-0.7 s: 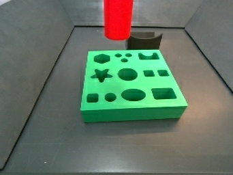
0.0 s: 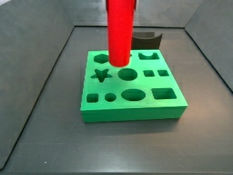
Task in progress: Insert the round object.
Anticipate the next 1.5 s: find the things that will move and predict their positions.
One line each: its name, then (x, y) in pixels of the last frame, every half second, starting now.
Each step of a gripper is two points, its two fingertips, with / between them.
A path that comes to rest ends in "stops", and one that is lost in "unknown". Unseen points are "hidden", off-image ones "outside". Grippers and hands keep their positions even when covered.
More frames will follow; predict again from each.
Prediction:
red cylinder: (120, 29) (124, 40) (130, 46) (130, 55)
robot gripper: (107, 13)/(134, 12) (111, 28)/(138, 27) (118, 38)/(144, 38) (119, 50)/(144, 49)

